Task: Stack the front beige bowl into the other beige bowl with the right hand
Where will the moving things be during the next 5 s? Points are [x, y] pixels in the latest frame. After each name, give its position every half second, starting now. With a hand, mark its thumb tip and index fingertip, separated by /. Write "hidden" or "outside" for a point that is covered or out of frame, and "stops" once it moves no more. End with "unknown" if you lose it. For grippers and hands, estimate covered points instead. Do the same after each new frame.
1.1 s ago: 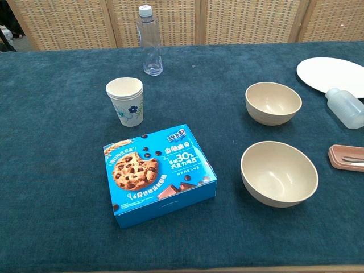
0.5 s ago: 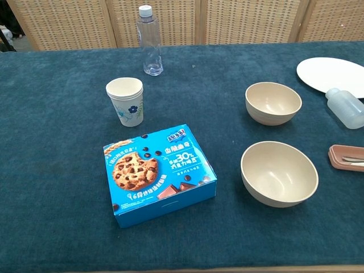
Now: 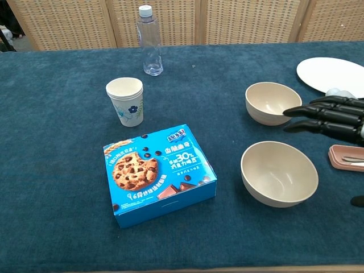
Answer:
beige bowl: [279, 174] [279, 174] [281, 173] [290, 163] [295, 118] [291, 81] [286, 59] [278, 76] [270, 96] [267, 98] [272, 99]
right robot hand: [351, 201]/[284, 129] [325, 210]/[281, 171] [311, 202]/[297, 186] [302, 197]/[306, 188] [298, 161]/[306, 150] [294, 122]/[302, 112] [292, 96]/[299, 87] [287, 107]/[291, 100] [283, 110]/[278, 102] [275, 103]/[264, 97] [283, 97]/[270, 100]

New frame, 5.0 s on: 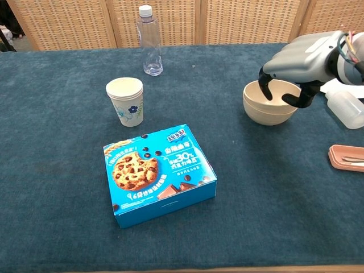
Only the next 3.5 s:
right robot hand: [283, 97]/[270, 100] [306, 92]/[265, 71] [344, 114]/[302, 89] [337, 130]/[296, 105] [332, 131]/[292, 107] [333, 137]/[291, 114] [340, 129]/[295, 104] [352, 113]/[304, 85]

